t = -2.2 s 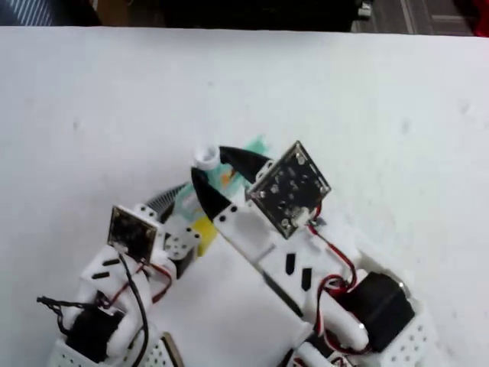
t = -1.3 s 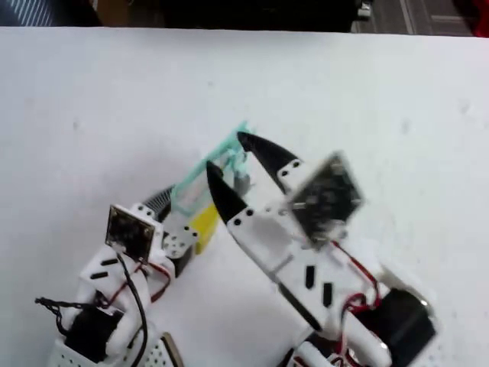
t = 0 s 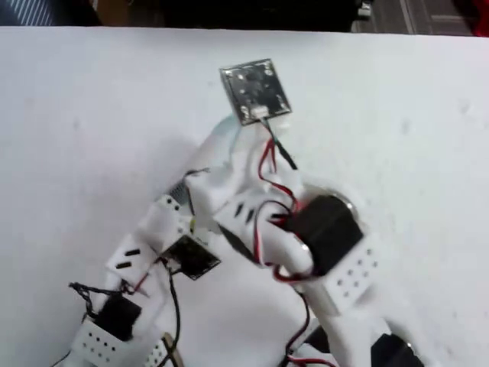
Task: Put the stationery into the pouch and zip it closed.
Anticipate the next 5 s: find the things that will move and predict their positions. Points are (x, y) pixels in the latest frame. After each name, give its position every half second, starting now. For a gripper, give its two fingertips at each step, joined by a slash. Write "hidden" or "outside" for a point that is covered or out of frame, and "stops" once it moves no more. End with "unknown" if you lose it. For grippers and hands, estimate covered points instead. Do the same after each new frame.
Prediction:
clear pouch with teal zipper: (216, 164) (220, 162) (212, 162) (212, 158) (226, 149) (244, 147) (267, 199) (258, 214) (254, 207) (246, 193) (232, 184)
left gripper: (206, 171)/(215, 186) (208, 170)/(216, 186) (203, 170)/(215, 186) (202, 170)/(214, 185) (171, 167)/(198, 180) (145, 163)/(186, 174) (199, 201)/(236, 232) (203, 193)/(235, 233) (215, 199)/(230, 222) (216, 199)/(226, 212) (210, 195)/(222, 203)
right gripper: (228, 145)/(248, 127) (235, 148)/(254, 136) (216, 138)/(228, 130) (216, 129)/(223, 125) (215, 106)/(221, 101) (222, 99)/(228, 95) (280, 198)/(280, 191) (251, 216)/(251, 209) (241, 197)/(241, 189) (230, 193)/(226, 168) (233, 198)/(236, 145)

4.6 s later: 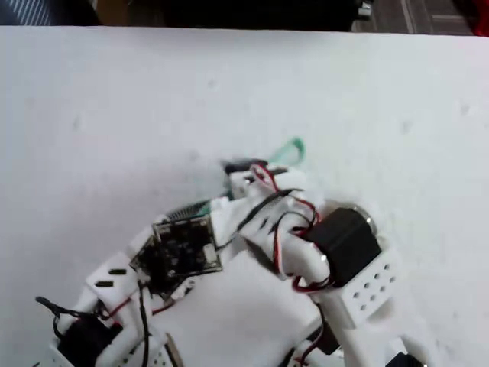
clear pouch with teal zipper: (244, 189) (229, 183) (243, 198) (256, 213) (254, 208) (188, 195) (192, 198) (196, 200) (203, 201) (241, 183) (236, 170)
white marker: hidden hidden hidden hidden hidden (172, 199) (175, 198) (178, 198) (183, 198) hidden hidden
left gripper: (215, 199)/(225, 210) (209, 194)/(222, 201) (227, 204)/(241, 220) (246, 213)/(260, 239) (258, 216)/(262, 236) (220, 187)/(222, 214) (226, 194)/(227, 220) (232, 201)/(232, 227) (237, 201)/(237, 227) (227, 189)/(239, 200) (217, 185)/(235, 189)
right gripper: (228, 194)/(222, 164) (234, 200)/(239, 140) (259, 172)/(273, 135) (284, 145)/(307, 129) (256, 183)/(274, 165) (235, 164)/(244, 151) (228, 164)/(236, 153) (222, 163)/(229, 155) (231, 145)/(237, 140) (277, 161)/(284, 157) (327, 243)/(334, 239)

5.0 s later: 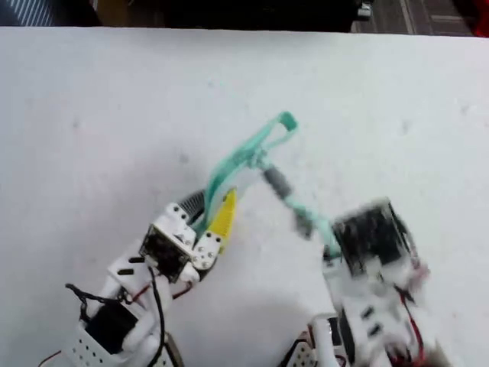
clear pouch with teal zipper: (236, 170) (219, 159) (209, 153) (209, 153) (208, 152) (219, 167) (214, 168) (209, 165) (220, 177) (228, 178) (228, 175)
left gripper: (217, 185)/(235, 189) (201, 177)/(219, 178) (191, 173)/(209, 172) (191, 173)/(208, 173) (189, 173)/(206, 173) (196, 179)/(220, 187) (186, 187)/(207, 190) (182, 189)/(199, 190) (195, 195)/(212, 197) (202, 197)/(218, 199) (200, 196)/(217, 199)
right gripper: (327, 243)/(334, 239) (297, 213)/(312, 204) (256, 186)/(279, 167) (216, 167)/(242, 137) (208, 155)/(224, 136) (230, 158)/(242, 147) (233, 171)/(244, 161) (217, 152)/(226, 144) (244, 125)/(252, 119) (282, 114)/(289, 109) (319, 102)/(326, 99)

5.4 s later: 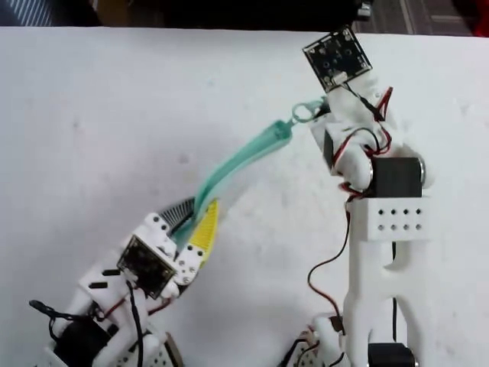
clear pouch with teal zipper: (228, 174) (226, 161) (226, 148) (237, 146) (240, 171) (243, 196) (239, 217) (236, 229) (236, 228) (236, 220) (236, 201)
white marker: hidden hidden hidden hidden hidden (208, 195) (206, 213) (205, 223) (204, 222) (207, 214) (208, 196)
left gripper: (202, 196)/(218, 199) (201, 182)/(217, 184) (206, 165)/(219, 169) (229, 148)/(238, 160) (253, 178)/(268, 193) (276, 209)/(298, 226) (217, 187)/(234, 197) (174, 178)/(182, 187) (161, 185)/(157, 200) (175, 172)/(166, 191) (179, 157)/(171, 174)
right gripper: (323, 102)/(330, 99) (343, 137)/(357, 133) (356, 172)/(374, 169) (344, 200)/(358, 198) (354, 193)/(366, 191) (365, 186)/(374, 183) (363, 186)/(372, 183) (353, 189)/(362, 187) (332, 194)/(339, 192) (314, 187)/(322, 185) (302, 168)/(310, 166)

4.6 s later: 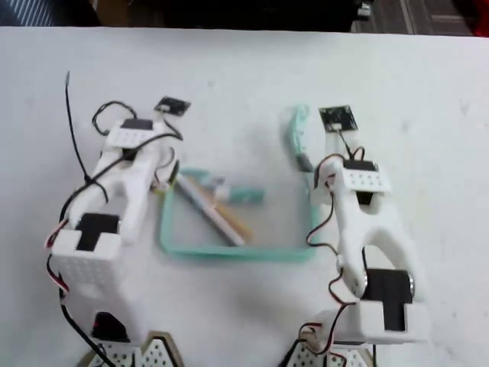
clear pouch with teal zipper: (239, 215) (235, 198) (229, 200) stops
white marker: (211, 209) (207, 193) (200, 196) stops
left gripper: (178, 170)/(168, 189) (179, 154)/(171, 171) (172, 153)/(165, 171) (118, 146)/(120, 154) (86, 142)/(93, 143) outside outside outside outside outside (6, 310)/(13, 312)
right gripper: (315, 181)/(322, 180) (299, 164)/(306, 162) (296, 165)/(304, 163) (312, 162)/(319, 159) (321, 161)/(329, 156) outside outside outside outside outside (390, 319)/(399, 316)

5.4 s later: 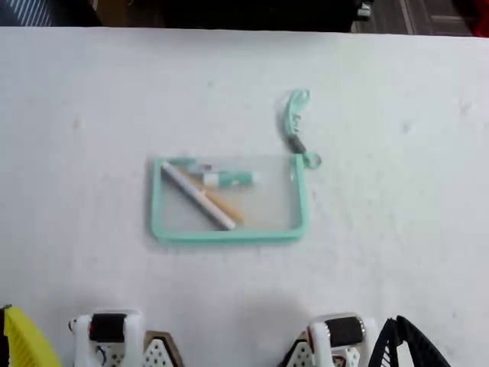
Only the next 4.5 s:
left gripper: (8, 305)/(15, 307) (22, 280)/(29, 282) (86, 188)/(91, 190) (115, 188)/(121, 190) (138, 201)/(144, 204) (139, 218)/(145, 220) (140, 234)/(146, 237) stops
right gripper: (390, 318)/(398, 315) (387, 308)/(396, 306) (343, 212)/(350, 210) (319, 188)/(326, 187) (308, 190)/(315, 190) (303, 214)/(310, 213) (299, 238)/(306, 236) (298, 243)/(305, 241) stops

